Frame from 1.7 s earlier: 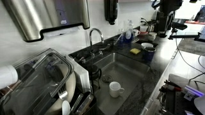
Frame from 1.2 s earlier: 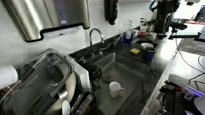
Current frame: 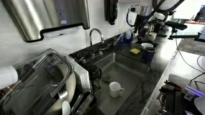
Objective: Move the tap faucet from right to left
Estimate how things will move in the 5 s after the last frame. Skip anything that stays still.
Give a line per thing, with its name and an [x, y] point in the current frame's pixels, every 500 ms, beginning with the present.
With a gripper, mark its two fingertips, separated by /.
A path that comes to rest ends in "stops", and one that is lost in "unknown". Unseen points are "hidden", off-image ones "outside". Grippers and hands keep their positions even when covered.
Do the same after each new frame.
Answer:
gripper: [135, 33]/[139, 39] [129, 34]/[135, 41] [124, 31]/[130, 39] [116, 33]/[122, 41] [114, 34]/[120, 42] [113, 35]/[118, 43] [109, 38]/[112, 45] [108, 41]/[111, 48] [108, 43]/[110, 49] [110, 44]/[110, 46] [111, 46]/[111, 46]

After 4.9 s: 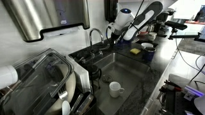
gripper: [111, 45]/[111, 45] [110, 48]/[110, 48] [109, 44]/[109, 45] [109, 39]/[110, 44] [111, 39]/[112, 46] [112, 41]/[112, 47] [111, 43]/[111, 48] [111, 45]/[111, 46] [111, 45]/[111, 45] [111, 45]/[111, 45] [109, 47]/[109, 47]

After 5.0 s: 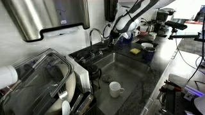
gripper: [109, 47]/[109, 47] [107, 47]/[107, 48] [110, 37]/[112, 42] [114, 33]/[117, 40] [116, 36]/[118, 42] [115, 39]/[118, 44] [112, 41]/[115, 46] [111, 41]/[114, 46] [111, 42]/[114, 47] [111, 42]/[114, 47] [109, 42]/[112, 47]

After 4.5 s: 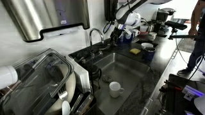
gripper: [111, 42]/[114, 47] [109, 42]/[112, 47] [107, 44]/[109, 49] [107, 46]/[108, 48] [107, 47]/[107, 47] [107, 47]/[107, 47] [107, 48]/[107, 48] [107, 48]/[107, 48] [107, 48]/[107, 48] [106, 48]/[107, 51] [110, 43]/[111, 48]

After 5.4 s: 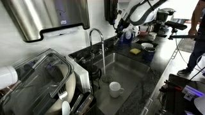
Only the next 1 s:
gripper: [116, 32]/[116, 39] [120, 33]/[123, 38] [121, 34]/[123, 39]

